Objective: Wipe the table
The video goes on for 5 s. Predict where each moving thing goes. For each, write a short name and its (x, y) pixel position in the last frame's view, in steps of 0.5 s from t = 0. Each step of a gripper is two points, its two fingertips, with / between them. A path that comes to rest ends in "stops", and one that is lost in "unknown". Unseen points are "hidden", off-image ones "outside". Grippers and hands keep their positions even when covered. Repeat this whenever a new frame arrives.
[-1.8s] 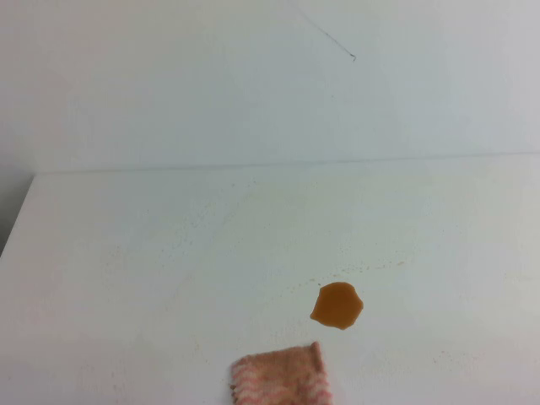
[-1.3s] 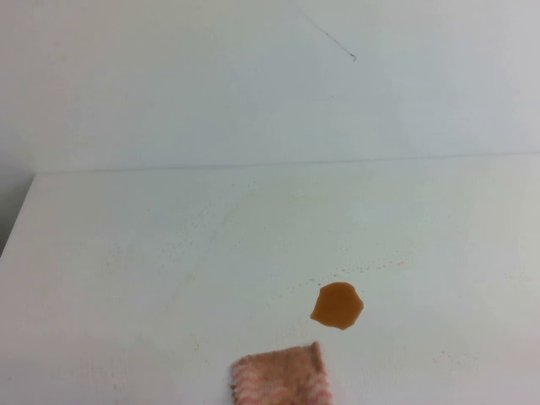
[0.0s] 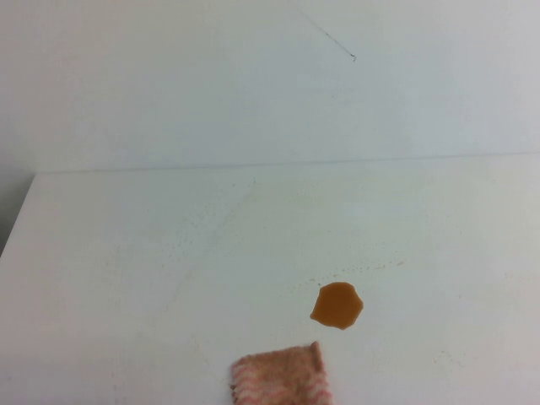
pink and brown striped cloth: (283, 385) (283, 385) (283, 385) (283, 385) (281, 388) (273, 391) (366, 266) (376, 253) (359, 275) (342, 298) (272, 328)
black robot gripper: outside (489, 327)/(493, 345) (368, 353)/(384, 371) (283, 379)/(304, 394) (266, 397)/(280, 403) (261, 398)/(269, 403) (340, 257)/(347, 264) (349, 239)/(356, 246) (334, 259)/(341, 267) (319, 280)/(325, 288) (250, 307)/(258, 317)

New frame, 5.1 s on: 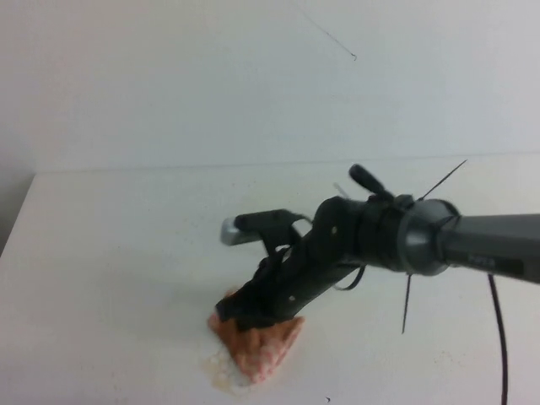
pink and brown striped cloth: (256, 335) hidden (484, 273) (396, 304) (307, 336) hidden (350, 308) (361, 301) (370, 294) stops
black robot gripper: (234, 312)/(241, 323) (173, 403)/(181, 403) (377, 298)/(384, 304) (372, 289)/(379, 298) (287, 321)/(293, 332) outside (327, 289)/(335, 298) (336, 272)/(347, 282) (343, 259)/(356, 269) outside outside

